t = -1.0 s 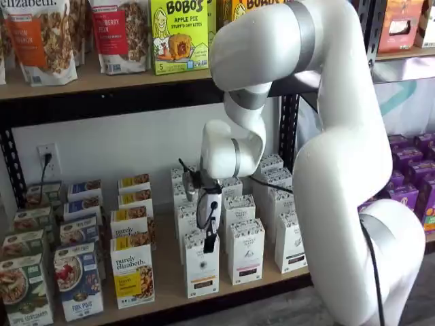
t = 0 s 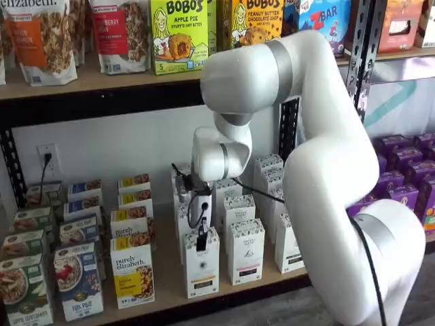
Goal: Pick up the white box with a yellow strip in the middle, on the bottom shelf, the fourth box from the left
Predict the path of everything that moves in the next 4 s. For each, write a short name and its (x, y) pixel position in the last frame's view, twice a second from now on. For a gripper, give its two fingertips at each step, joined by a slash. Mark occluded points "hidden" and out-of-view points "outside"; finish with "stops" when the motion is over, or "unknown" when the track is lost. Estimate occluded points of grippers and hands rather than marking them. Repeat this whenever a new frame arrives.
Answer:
white box with yellow strip: (202, 264) (202, 264) (202, 264) (202, 264) (202, 264) (202, 263) (201, 263) (205, 266) (209, 272)
gripper: (201, 247)/(195, 227) (202, 246)/(196, 226) (206, 247)/(200, 228) (207, 251)/(201, 231) (207, 251)/(202, 234) (205, 252)/(200, 237) (203, 251)/(199, 240) (207, 253)/(203, 242) (211, 258)/(208, 246)

